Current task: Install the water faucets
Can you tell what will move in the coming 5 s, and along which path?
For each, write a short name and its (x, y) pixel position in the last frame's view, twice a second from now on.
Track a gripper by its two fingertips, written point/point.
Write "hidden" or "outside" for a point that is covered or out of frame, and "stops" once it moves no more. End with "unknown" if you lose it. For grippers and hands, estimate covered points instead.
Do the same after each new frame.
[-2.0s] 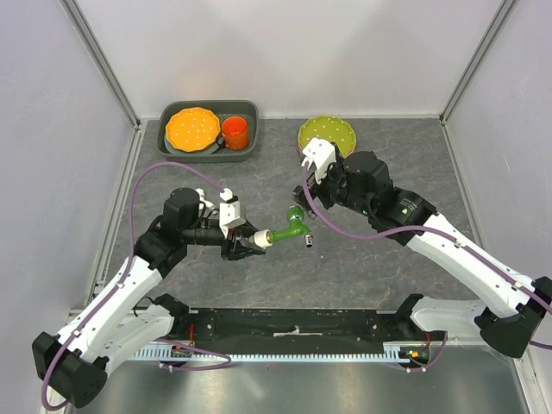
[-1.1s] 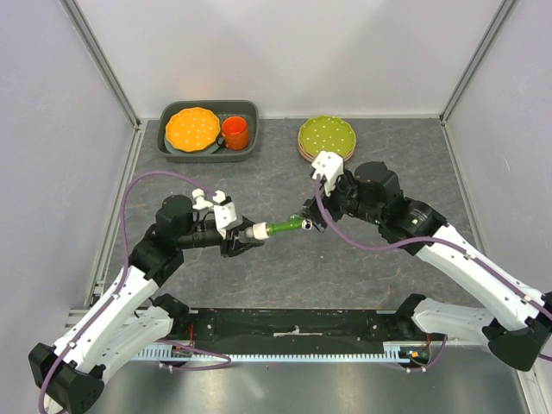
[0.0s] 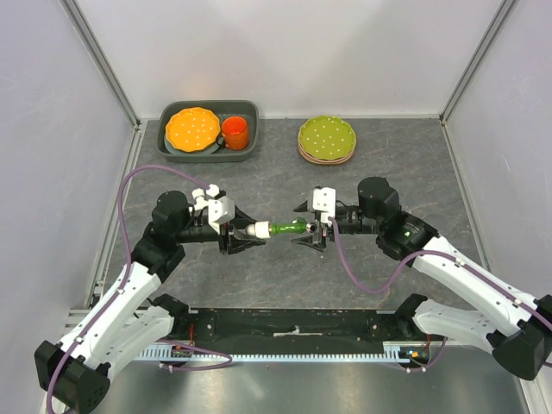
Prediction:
green faucet: (292, 227) (291, 229) (289, 229) (287, 224) (287, 219) (287, 217) (285, 214) (281, 210) (281, 206) (281, 204) (276, 201)
white elbow pipe fitting: (258, 229) (257, 230) (255, 229) (253, 223) (253, 217) (255, 218) (254, 218) (250, 217) stops
robot's left gripper: (264, 227)/(266, 240) (263, 226)/(264, 239) (259, 223)/(263, 237) (254, 210)/(263, 235) (252, 209)/(264, 234) (258, 210)/(267, 228) (261, 214)/(266, 226) (255, 212)/(261, 224) stops
robot's right gripper: (292, 239)/(294, 211) (287, 232)/(287, 224) (284, 233)/(285, 228) (280, 222)/(281, 219) (281, 219)/(283, 216) (281, 219)/(283, 216) (278, 218)/(284, 210) (292, 195)/(308, 177) (288, 220)/(301, 207) (279, 235)/(287, 220) (277, 229)/(283, 212)

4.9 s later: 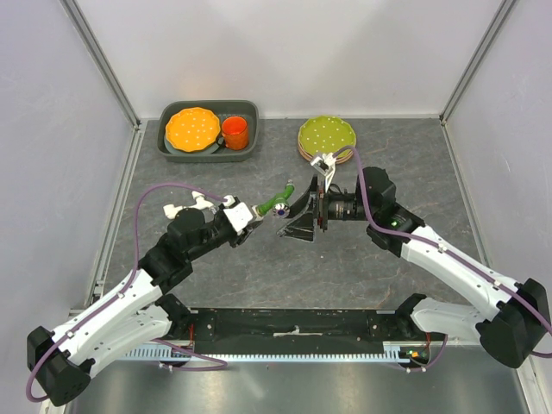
green faucet: (276, 201) (274, 200) (274, 202) (274, 202) (272, 201) (278, 205) (283, 214) (287, 219) (283, 213) (279, 211) (287, 224)
white elbow pipe fitting: (251, 215) (250, 215) (250, 215) (250, 216) (253, 221) (254, 224) (256, 228) (257, 230) (254, 225) (250, 224) (255, 231)
robot's left gripper: (255, 209)/(262, 220) (254, 209)/(261, 220) (253, 209)/(261, 220) (252, 210)/(260, 221) (255, 213)/(262, 225) (258, 217)/(263, 229) (261, 221)/(266, 234) (260, 221)/(265, 234) (260, 222)/(266, 235) (254, 214)/(259, 227) (265, 226)/(267, 240)
robot's right gripper: (278, 231)/(283, 215) (270, 218)/(278, 204) (274, 226)/(280, 210) (275, 234)/(279, 218) (270, 214)/(276, 197) (273, 199)/(287, 185) (279, 196)/(296, 178) (279, 202)/(295, 185) (289, 201)/(306, 182) (308, 216)/(322, 183) (301, 236)/(300, 204)

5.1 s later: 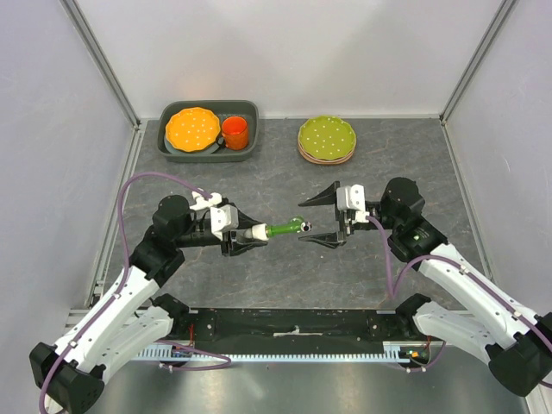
green faucet: (289, 227) (290, 229) (287, 225) (284, 215) (286, 212) (283, 206) (285, 201) (284, 201) (281, 201) (285, 209) (284, 213)
white elbow pipe fitting: (256, 233) (256, 233) (253, 229) (252, 220) (257, 213) (255, 214) (261, 211) (261, 213) (261, 215) (263, 225) (263, 229)
robot's left gripper: (266, 227)/(267, 241) (267, 228)/(268, 242) (263, 224)/(266, 238) (257, 212)/(263, 224) (259, 204)/(265, 216) (260, 207)/(267, 219) (261, 207)/(267, 218) (260, 207)/(267, 219) (260, 211)/(267, 223) (268, 220)/(272, 233) (269, 223)/(273, 236)
robot's right gripper: (299, 237)/(298, 206) (290, 238)/(288, 223) (284, 231)/(284, 223) (278, 217)/(280, 214) (277, 207)/(285, 202) (288, 205)/(303, 193) (288, 225)/(300, 209) (283, 229)/(290, 213) (282, 203)/(293, 183) (293, 225)/(298, 192) (288, 226)/(288, 207)

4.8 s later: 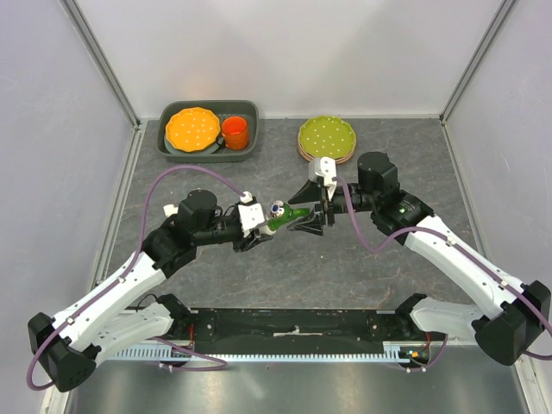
green faucet: (285, 214) (281, 211) (276, 199) (271, 195) (288, 216) (294, 228) (298, 239) (293, 231) (283, 214) (284, 214) (290, 225)
white elbow pipe fitting: (264, 229) (262, 228) (254, 214) (247, 211) (260, 228) (265, 237) (269, 245) (264, 236) (259, 218) (260, 218) (264, 228)
robot's left gripper: (269, 223)/(273, 236) (266, 221)/(270, 234) (254, 207)/(260, 220) (248, 205)/(255, 217) (266, 222)/(269, 235) (278, 240)/(277, 253) (278, 242)/(277, 256) (273, 232)/(274, 246) (255, 214)/(261, 226) (252, 209)/(258, 221) (266, 223)/(269, 236)
robot's right gripper: (289, 226)/(289, 202) (285, 217)/(286, 212) (277, 202)/(279, 200) (277, 196)/(287, 193) (311, 218)/(326, 186) (318, 249)/(322, 211) (303, 256)/(299, 223) (293, 238)/(293, 229) (275, 212)/(278, 209) (276, 203)/(283, 201) (305, 219)/(322, 188)

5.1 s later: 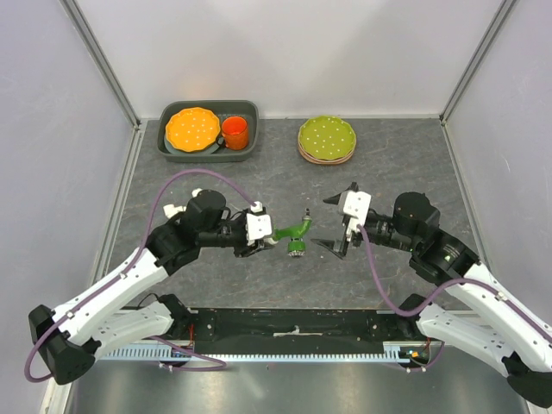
green faucet: (294, 235) (296, 247) (294, 252) (290, 248) (283, 232) (277, 216) (288, 210) (291, 198) (297, 210) (305, 216) (305, 216)
white elbow pipe fitting: (268, 238) (269, 248) (268, 251) (267, 248) (263, 239) (261, 230) (276, 224) (277, 208) (276, 203) (285, 198) (285, 198)
robot's left gripper: (272, 232)/(274, 245) (278, 244)/(278, 257) (275, 250)/(275, 263) (277, 249)/(275, 263) (266, 236)/(268, 250) (260, 219)/(263, 230) (242, 191)/(256, 210) (212, 176)/(235, 190) (196, 172)/(221, 182) (188, 171)/(214, 179) (175, 177)/(201, 177)
robot's right gripper: (313, 237)/(323, 201) (311, 255)/(309, 216) (302, 269)/(293, 231) (296, 263)/(292, 249) (283, 252)/(284, 240) (274, 224)/(279, 217) (289, 217)/(294, 212) (285, 203)/(291, 199) (290, 218)/(296, 215) (296, 218)/(318, 208) (353, 183)/(385, 186)

